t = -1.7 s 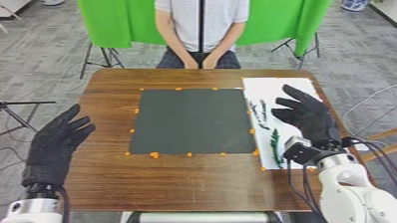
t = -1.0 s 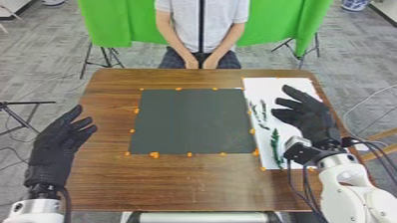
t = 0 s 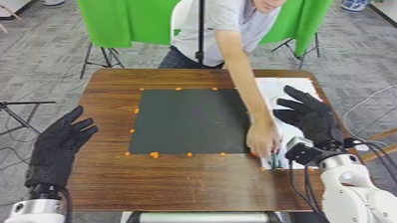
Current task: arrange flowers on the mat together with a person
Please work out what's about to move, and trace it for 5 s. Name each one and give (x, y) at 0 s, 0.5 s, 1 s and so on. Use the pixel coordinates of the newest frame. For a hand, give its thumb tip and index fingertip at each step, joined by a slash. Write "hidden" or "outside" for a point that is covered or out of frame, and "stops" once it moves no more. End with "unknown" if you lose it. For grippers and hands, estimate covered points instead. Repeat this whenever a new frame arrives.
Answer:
green leafy sprig: (275, 147) (191, 138) (158, 135) stops
right black-gloved robot hand: (273, 111)/(277, 101) (273, 112)/(277, 101) (273, 112)/(277, 102) (273, 112)/(277, 102) (273, 112)/(277, 101) (276, 114)/(279, 103) (289, 126)/(288, 115) (310, 135)/(301, 124) (331, 142)/(315, 132) (330, 149)/(319, 143) (323, 153)/(320, 148)
human hand on the left: (277, 150)/(269, 157) (192, 136)/(185, 140) (158, 130)/(152, 134) (159, 131)/(153, 135) (198, 119)/(191, 125) (233, 101)/(224, 108) (208, 74)/(205, 80) (198, 64)/(197, 70) stops
human hand on the right: outside (220, 70)/(221, 76) (220, 70)/(221, 76) (220, 70)/(221, 76) (220, 70)/(221, 75) (217, 69)/(218, 74) (207, 66)/(208, 71) (202, 65)/(204, 70) stops

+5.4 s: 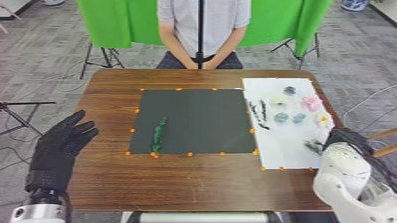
olive three-branched stem: (323, 148) (295, 128) (267, 107) (236, 102) (201, 120) (193, 130) (191, 135) stops
left black-gloved robot hand: (97, 131)/(93, 124) (98, 132)/(94, 124) (98, 132)/(94, 124) (101, 129)/(97, 122) (108, 123)/(105, 115) (115, 119)/(112, 112) (120, 118)/(117, 110) (118, 119)/(116, 112) (112, 124)/(109, 116) (109, 126)/(106, 118) (109, 126)/(106, 118)
right black-gloved robot hand: (326, 153)/(323, 149) (300, 131)/(301, 127) (273, 109)/(279, 104) (242, 103)/(249, 98) (203, 120)/(206, 114) (191, 130)/(194, 124) (187, 136)/(188, 130) (182, 124)/(187, 113) (186, 118)/(200, 104) (194, 139)/(208, 127) (183, 143)/(197, 130)

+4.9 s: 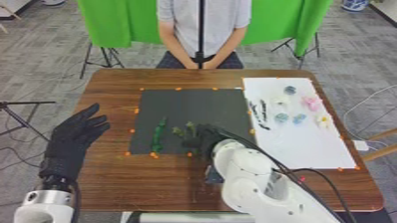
dark forked sprig: (259, 114) (259, 114) (259, 114) (259, 114) (259, 114) (247, 120) (221, 138) stops
left black-gloved robot hand: (109, 126)/(106, 118) (108, 126)/(105, 118) (93, 123)/(88, 115) (82, 126)/(75, 116) (85, 130)/(79, 121) (92, 129)/(87, 120) (95, 129)/(89, 120) (97, 130)/(92, 121) (99, 131)/(94, 122) stops
right black-gloved robot hand: (183, 143)/(197, 131) (182, 141)/(197, 128) (228, 125)/(224, 102) (255, 115)/(255, 100) (261, 118)/(264, 107) (261, 118)/(264, 107) (260, 119)/(262, 107) (266, 122)/(266, 108) (271, 126)/(270, 109) (276, 128)/(273, 111) (276, 127)/(276, 113)
human hand on the left: (198, 65)/(197, 71) (198, 65)/(197, 71) (198, 65)/(197, 71) (211, 63)/(209, 69) (256, 76)/(251, 82) (247, 113)/(243, 119) (221, 127)/(216, 132) (213, 104)/(209, 110) (204, 82)/(202, 87) (198, 64)/(196, 69) (198, 64)/(196, 70)

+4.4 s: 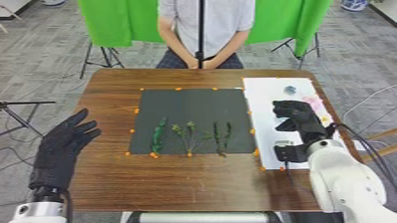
round pale blue flower: hidden hidden hidden hidden hidden hidden (138, 132) hidden (144, 137) stops
left black-gloved robot hand: (100, 131)/(96, 123) (101, 131)/(97, 123) (102, 130)/(97, 122) (102, 128)/(97, 120) (98, 120)/(93, 112) (94, 112)/(88, 103) (92, 105)/(86, 95) (99, 103)/(93, 95) (102, 106)/(97, 97) (100, 111)/(94, 101) (91, 116)/(86, 107)
right black-gloved robot hand: (276, 128)/(273, 110) (276, 127)/(276, 113) (276, 126)/(278, 115) (267, 125)/(270, 118) (220, 129)/(221, 120) (173, 132)/(171, 122) (137, 135)/(133, 124) (142, 138)/(138, 128) (146, 140)/(139, 129) (144, 139)/(138, 125) (153, 133)/(154, 111)

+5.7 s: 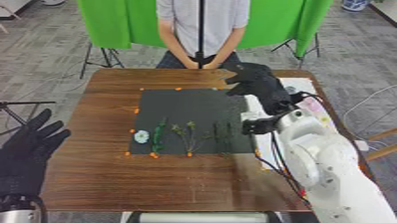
small blue flower: hidden hidden hidden hidden hidden (233, 116) (164, 111) stops
left black-gloved robot hand: (69, 133)/(62, 124) (78, 136)/(71, 126) (79, 134)/(73, 125) (80, 133)/(73, 125) (80, 134)/(74, 125) (81, 134)/(76, 126) (82, 134)/(76, 126) (82, 134)/(76, 126) (82, 134)/(76, 126) stops
right black-gloved robot hand: (226, 94)/(225, 81) (260, 111)/(261, 100) (263, 109)/(264, 98) (263, 108)/(265, 97) (263, 108)/(265, 97) (263, 108)/(265, 98) (263, 108)/(265, 98) (263, 109)/(265, 98) (274, 110)/(275, 98) (302, 117)/(301, 102) (325, 120)/(311, 102)
human hand on the left: (198, 65)/(196, 71) (198, 65)/(196, 71) (214, 60)/(211, 66) (272, 59)/(272, 67) (288, 113)/(284, 119) (233, 114)/(226, 120) (166, 109)/(160, 112) (215, 90)/(205, 93) (223, 47)/(221, 54) (198, 64)/(197, 70) (198, 65)/(197, 71)

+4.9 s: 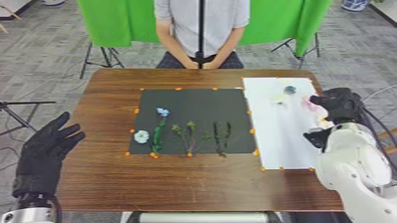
white flower with yellow centre: (323, 121) (323, 121) hidden (321, 117) (308, 98) (240, 80) (194, 97) (182, 115) (178, 123) (177, 126) (180, 127)
left black-gloved robot hand: (84, 135)/(79, 126) (85, 133)/(80, 126) (86, 133)/(81, 125) (87, 133)/(81, 125) (85, 133)/(80, 125) (86, 132)/(81, 125) (88, 129)/(83, 121) (92, 127)/(87, 119) (93, 126)/(88, 118) (93, 128)/(88, 120) (91, 131)/(86, 123)
right black-gloved robot hand: (325, 119)/(311, 99) (324, 122)/(313, 113) (320, 125)/(313, 119) (322, 125)/(319, 120) (309, 109)/(313, 100) (243, 89)/(247, 79) (199, 105)/(199, 94) (187, 122)/(185, 112) (184, 128)/(181, 119) (187, 129)/(181, 115) (182, 104)/(187, 87)

